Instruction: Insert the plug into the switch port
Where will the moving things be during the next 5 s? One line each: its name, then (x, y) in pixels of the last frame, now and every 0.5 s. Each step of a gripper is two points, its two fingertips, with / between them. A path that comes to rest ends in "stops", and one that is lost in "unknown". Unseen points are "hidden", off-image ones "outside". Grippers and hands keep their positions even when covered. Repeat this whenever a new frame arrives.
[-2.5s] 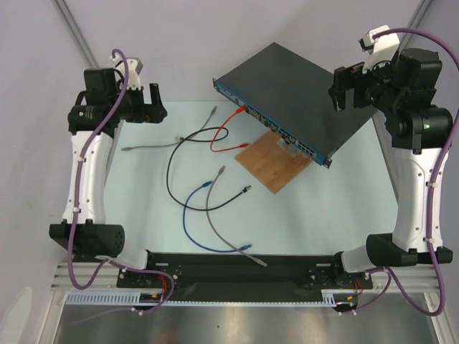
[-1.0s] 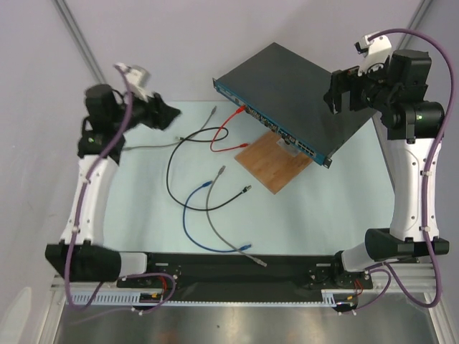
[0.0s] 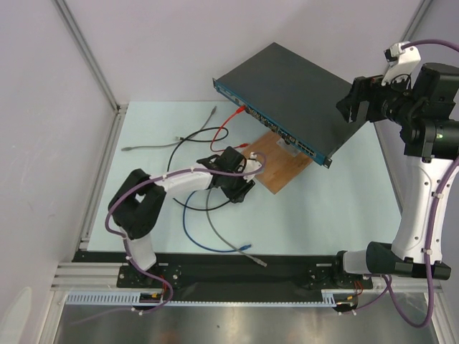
black cable: (199, 166) (200, 167) (201, 167) (200, 169) (200, 169) (201, 170) (201, 167) (202, 163) (201, 160) (202, 157) (209, 160)
robot's left gripper: (236, 193)/(242, 201) (239, 196)/(239, 196) (242, 185)/(242, 185) (234, 190)/(234, 190) (234, 189)/(234, 189) (234, 188)/(234, 188) (228, 173)/(232, 183) (217, 156)/(229, 176) (225, 160)/(235, 176) (235, 170)/(235, 170) (246, 177)/(246, 177)
robot's right gripper: (340, 104)/(369, 98) (338, 108)/(367, 102) (309, 119)/(330, 107) (257, 159)/(263, 144) (245, 175)/(249, 166) (244, 176)/(245, 174) (247, 169)/(247, 169) (247, 163)/(247, 163) (246, 162)/(246, 162) (247, 160)/(247, 160) (274, 127)/(285, 129)

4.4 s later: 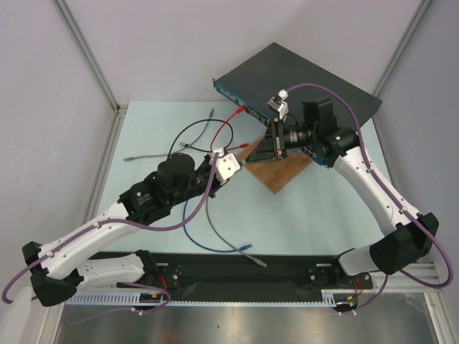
black cable: (202, 157) (207, 160) (217, 163) (221, 161) (225, 159) (227, 160) (226, 159) (226, 159) (227, 158) stops
robot's left gripper: (233, 169)/(234, 170) (243, 177)/(243, 177) (265, 170)/(265, 170) (279, 168)/(279, 168) (284, 164)/(284, 164) (287, 162)/(287, 162) (286, 162)/(286, 162) (285, 160)/(285, 160) (288, 158)/(288, 158) (279, 150)/(288, 158) (192, 125)/(212, 132)
robot's right gripper: (247, 161)/(247, 161) (269, 130)/(278, 132) (335, 132)/(354, 140) (343, 142)/(354, 158) (328, 142)/(338, 155) (327, 144)/(333, 153) (327, 144)/(332, 153) (326, 144)/(331, 153) (325, 144)/(331, 153) (326, 145)/(331, 153) (328, 139)/(337, 151)

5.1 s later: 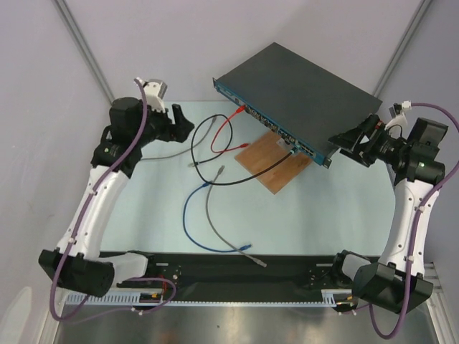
short grey cable: (180, 153) (180, 153) (180, 153) (170, 162) (177, 167) (207, 167) (237, 168) (245, 169) (246, 170) (252, 174) (259, 180)
robot's left gripper: (174, 121)/(194, 126) (177, 135)/(191, 141) (180, 142)/(192, 149) (183, 155)/(183, 155) (170, 136)/(170, 136) (208, 150)/(208, 150) (219, 182)/(219, 182) (222, 185)/(222, 185) (222, 185)/(222, 185) (224, 183)/(224, 183) (223, 144)/(234, 167)
robot's right gripper: (331, 139)/(342, 150) (346, 137)/(361, 147) (351, 128)/(367, 137) (346, 120)/(362, 126) (324, 106)/(339, 107) (299, 100)/(309, 96) (291, 118)/(298, 111) (293, 116)/(297, 115) (292, 112)/(295, 113) (289, 117)/(289, 117) (287, 133)/(287, 133)

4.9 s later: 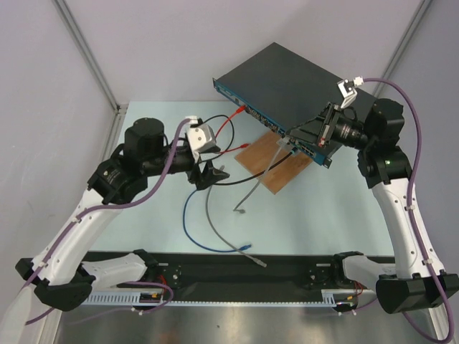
short grey cable: (260, 179) (258, 181) (256, 182) (255, 179) (253, 176) (249, 180) stops
robot's left gripper: (221, 151)/(229, 174) (258, 138)/(271, 157) (267, 133)/(282, 152) (277, 140)/(288, 155) (284, 148)/(284, 148) (286, 152)/(286, 152) (285, 159)/(285, 159) (288, 154)/(288, 154) (289, 153)/(289, 153) stops
robot's right gripper: (287, 132)/(287, 132) (291, 131)/(291, 131) (293, 134)/(293, 134) (291, 133)/(291, 133) (292, 133)/(292, 133) (316, 113)/(326, 119) (344, 127)/(359, 140) (338, 136)/(345, 152) (329, 137)/(334, 151) (329, 141)/(332, 150) (328, 141)/(331, 150)

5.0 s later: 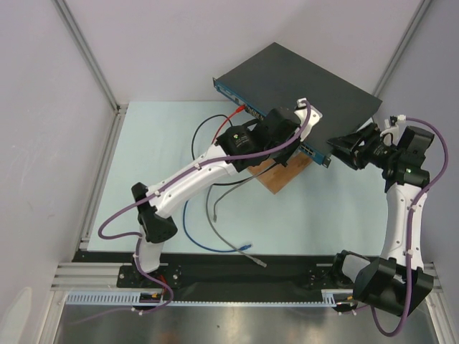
robot's left gripper: (290, 150)/(290, 150) (291, 150)/(291, 150) (291, 149)/(291, 149) (291, 148)/(291, 148) (291, 149)/(291, 149) (291, 148)/(291, 148) (291, 148)/(291, 148) (288, 146)/(291, 149) (256, 128)/(273, 142) (183, 132)/(202, 147) (214, 222)/(209, 243)
robot's right gripper: (328, 141)/(331, 150) (328, 141)/(331, 150) (328, 141)/(331, 150) (328, 141)/(331, 150) (328, 141)/(331, 150) (328, 141)/(331, 150) (328, 141)/(331, 150) (329, 142)/(332, 150) (330, 143)/(332, 152) (338, 137)/(346, 150) (350, 137)/(361, 148)

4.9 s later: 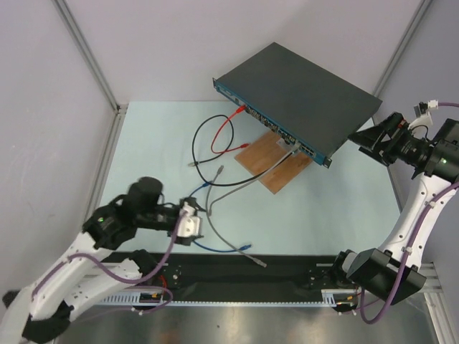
blue cable: (202, 227) (202, 227) (202, 227) (202, 227) (202, 227) (188, 222) (176, 213) (189, 214) (198, 227) (206, 246) (210, 254)
long grey cable: (222, 224) (222, 224) (222, 224) (222, 224) (222, 224) (214, 219) (204, 214) (201, 212) stops
robot's left gripper: (207, 213)/(204, 236) (214, 239)/(209, 249) (196, 227)/(194, 234) (182, 188)/(186, 193) (193, 188)/(199, 197) (189, 191)/(189, 191) (160, 168)/(160, 168) (183, 151)/(183, 151) (213, 179)/(213, 179) (233, 198)/(233, 198) (239, 202)/(239, 202)
robot's right gripper: (350, 136)/(361, 147) (345, 147)/(358, 156) (344, 150)/(356, 159) (345, 148)/(356, 159) (346, 148)/(357, 158) (347, 146)/(358, 158) (351, 137)/(363, 147) (333, 130)/(347, 130) (279, 161)/(291, 135) (257, 194)/(258, 165) (260, 197)/(257, 182)

